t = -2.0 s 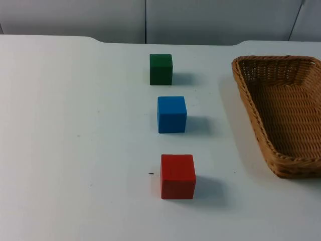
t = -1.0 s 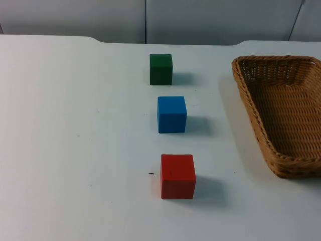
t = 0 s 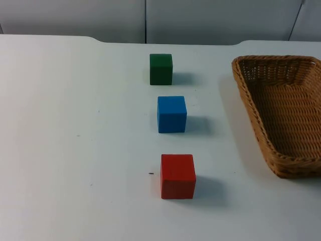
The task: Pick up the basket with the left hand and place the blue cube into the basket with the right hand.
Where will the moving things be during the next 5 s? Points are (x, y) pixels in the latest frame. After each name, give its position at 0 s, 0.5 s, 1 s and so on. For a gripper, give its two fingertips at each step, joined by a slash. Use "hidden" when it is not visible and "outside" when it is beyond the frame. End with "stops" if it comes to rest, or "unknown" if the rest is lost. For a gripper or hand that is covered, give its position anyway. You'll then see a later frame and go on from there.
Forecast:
brown wicker basket: (290, 114) (290, 114) (290, 114) (290, 114) (290, 114) (290, 114) (290, 114) (301, 129) (291, 58) (197, 35) (73, 65)
robot's left gripper: outside (177, 14)/outside (232, 81)/(281, 71) (239, 115)/(286, 112) (239, 128)/(285, 125) (238, 136)/(283, 134) (249, 142)/(292, 140) (273, 140)/(278, 139) (251, 72)/(257, 71) (142, 41)/(147, 39) outside

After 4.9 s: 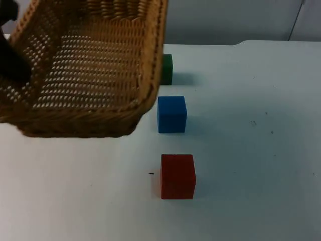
brown wicker basket: (80, 60) (44, 84) (40, 91) (36, 97) (34, 100) (34, 98) stops
blue cube: (172, 114) (172, 114) (172, 114) (172, 114) (172, 114) (172, 114) (172, 114) (175, 114) (177, 114) (170, 7) hidden
robot's left gripper: (19, 84)/(24, 82) outside outside outside outside outside stops
robot's right gripper: outside outside outside outside (184, 40)/(233, 44) (152, 87)/(197, 90) (154, 113)/(196, 114) (156, 114)/(196, 116) (164, 121)/(187, 122) (152, 16)/(179, 18) outside

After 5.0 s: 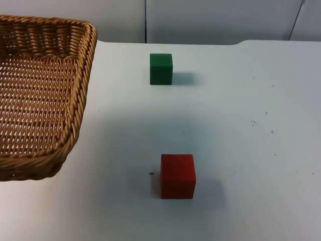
brown wicker basket: (34, 95) (34, 94) (34, 95) (34, 96) (35, 97) (34, 95) (34, 92) (33, 93) (36, 103) (42, 114) (42, 117)
blue cube: hidden (32, 7) (33, 69) (38, 80) (32, 78) (31, 77) (31, 74) (31, 76) (36, 87) (47, 99) (50, 103)
robot's right gripper: outside (3, 2)/outside (9, 75)/(39, 64) (15, 89)/(44, 77) outside/(43, 24) outside outside outside (266, 62)/(301, 6) outside outside

